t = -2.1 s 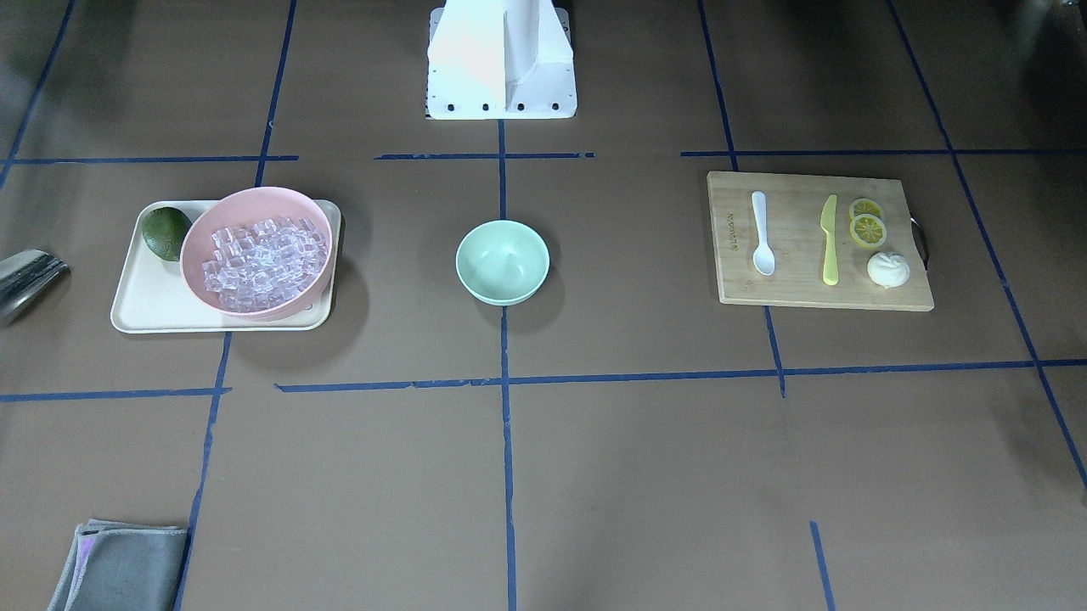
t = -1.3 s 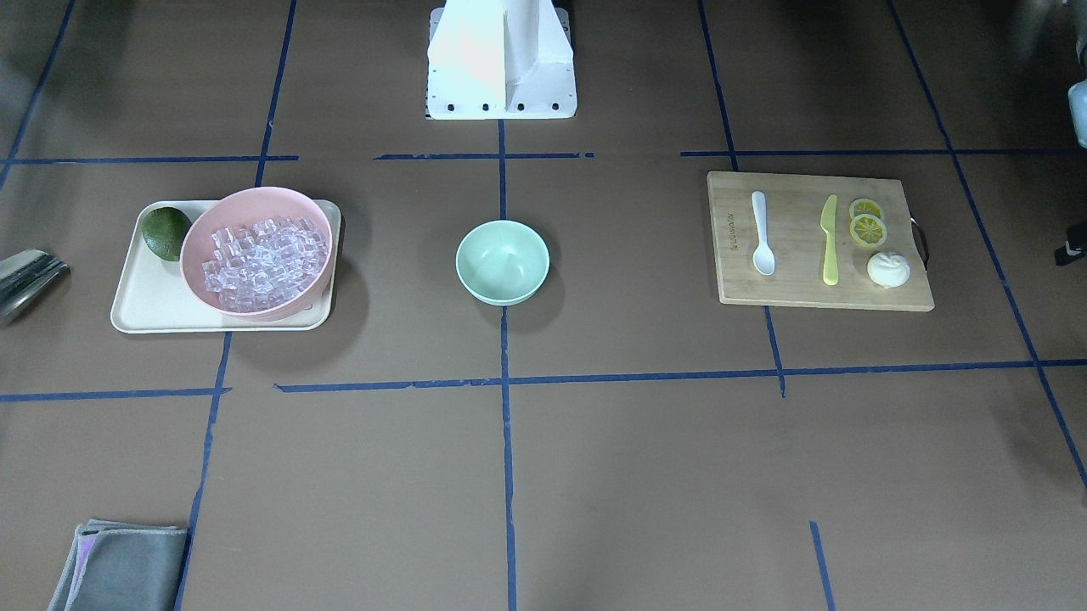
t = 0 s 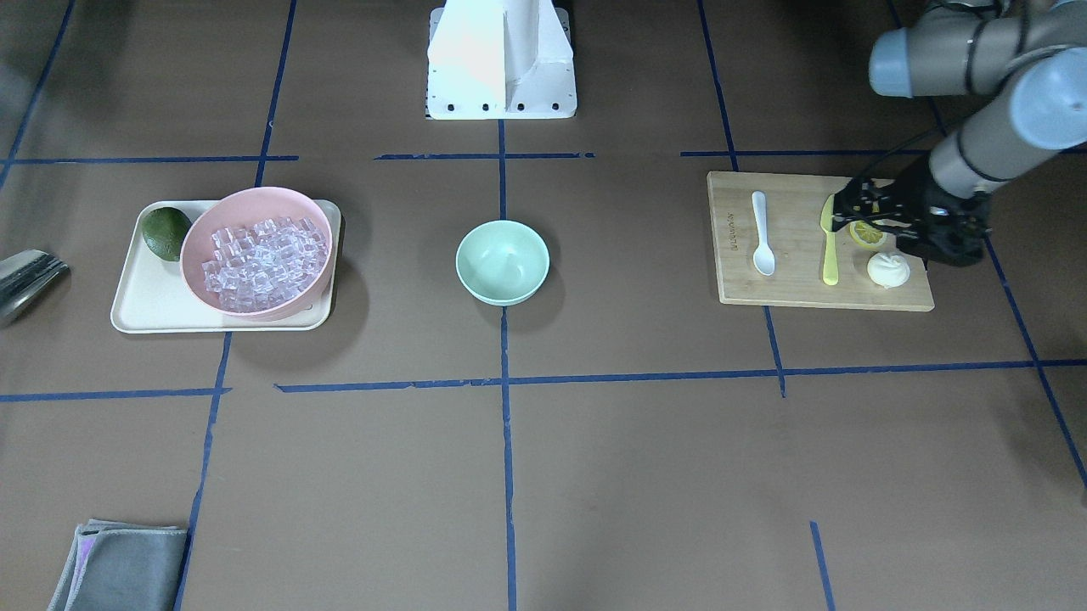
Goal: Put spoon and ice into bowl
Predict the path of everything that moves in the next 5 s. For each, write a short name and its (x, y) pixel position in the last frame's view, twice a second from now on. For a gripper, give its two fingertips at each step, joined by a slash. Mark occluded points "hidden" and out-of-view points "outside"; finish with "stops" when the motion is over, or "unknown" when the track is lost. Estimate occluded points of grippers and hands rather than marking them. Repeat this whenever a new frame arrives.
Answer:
white plastic spoon: (763, 236) (763, 236) (763, 236) (762, 236) (730, 232) (647, 223) (565, 213) (525, 225) (499, 237) (504, 242) (508, 247)
robot's left gripper: (894, 244)/(835, 229) (814, 243)/(756, 233) (790, 238)/(739, 229) (771, 237)/(750, 234) (761, 233)/(752, 231) (701, 224)/(691, 222) (583, 218)/(573, 214) (515, 218)/(506, 214) (509, 238)/(500, 234) (512, 246)/(502, 243) (528, 257)/(489, 245)

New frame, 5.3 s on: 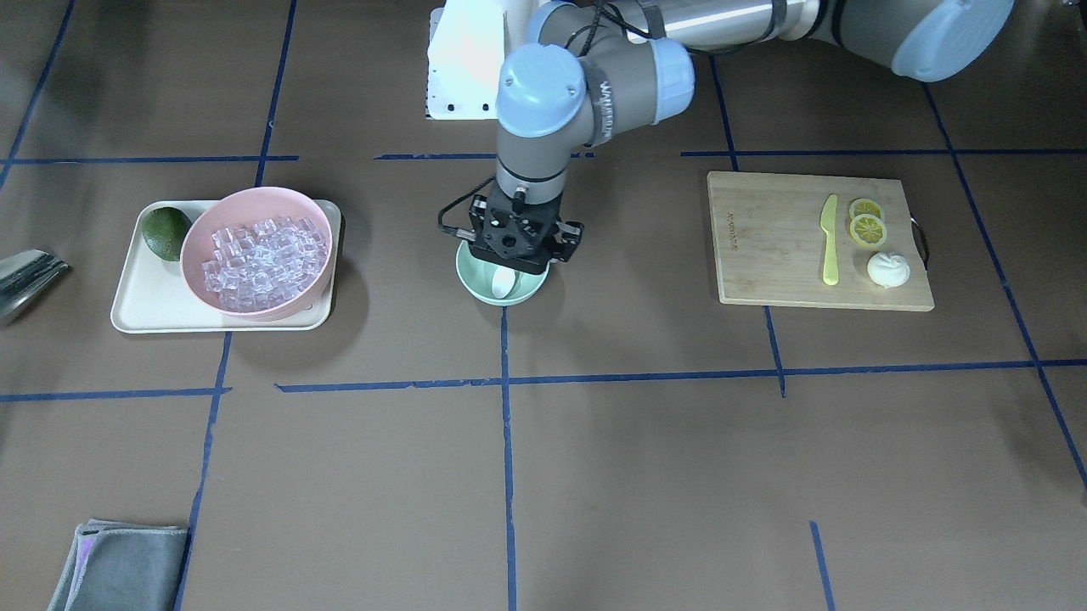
clear ice cube: (270, 256) (270, 256) (270, 256) (270, 256) (270, 256) (270, 256) (270, 256) (360, 243) (462, 228) (485, 257) (493, 271)
robot's left gripper: (544, 268)/(503, 256) (665, 290)/(621, 277) (730, 302)/(684, 291) (734, 303)/(686, 291) (738, 303)/(683, 290) (740, 302)/(681, 288) (742, 300)/(682, 286) (745, 300)/(685, 285) (750, 302)/(691, 286) (752, 299)/(692, 283) (762, 292)/(702, 275)
robot's right gripper: outside (113, 223)/(52, 221) (269, 230)/(208, 226) (296, 241)/(235, 240) (302, 250)/(243, 249) (298, 256)/(249, 254) (281, 261)/(265, 260) (364, 235)/(348, 236) (483, 233)/(467, 233) (505, 247)/(485, 248) (496, 243)/(441, 244)

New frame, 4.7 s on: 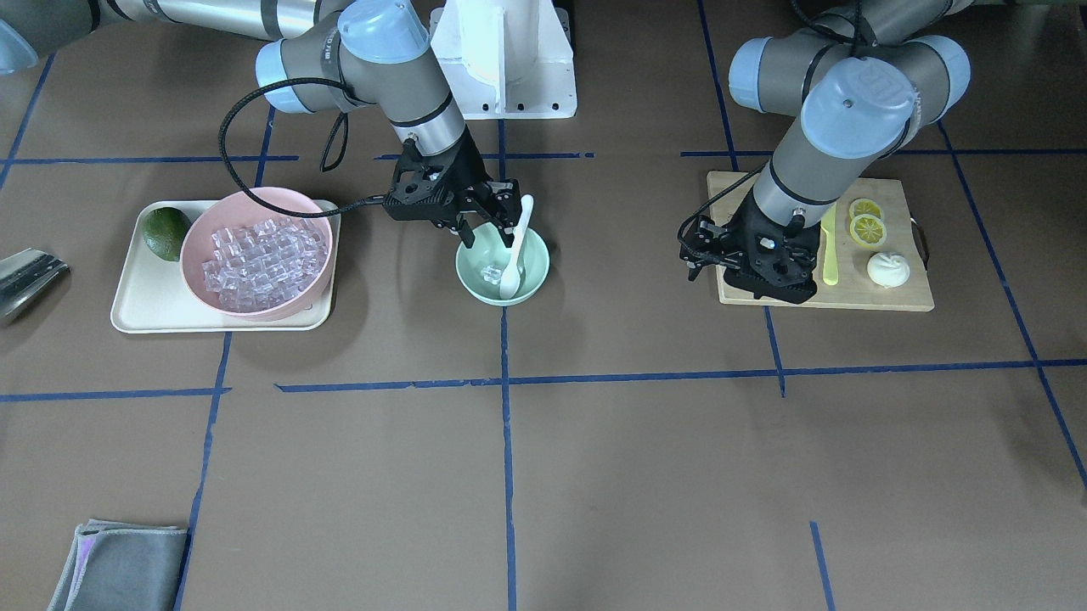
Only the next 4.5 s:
robot's left gripper: (753, 295)/(693, 279) (803, 293)/(740, 275) (969, 301)/(896, 277) outside/(1060, 255) outside outside outside outside outside outside
robot's right gripper: (513, 246)/(477, 247) (417, 248)/(361, 246) (139, 259)/(77, 263) outside outside outside outside outside outside outside

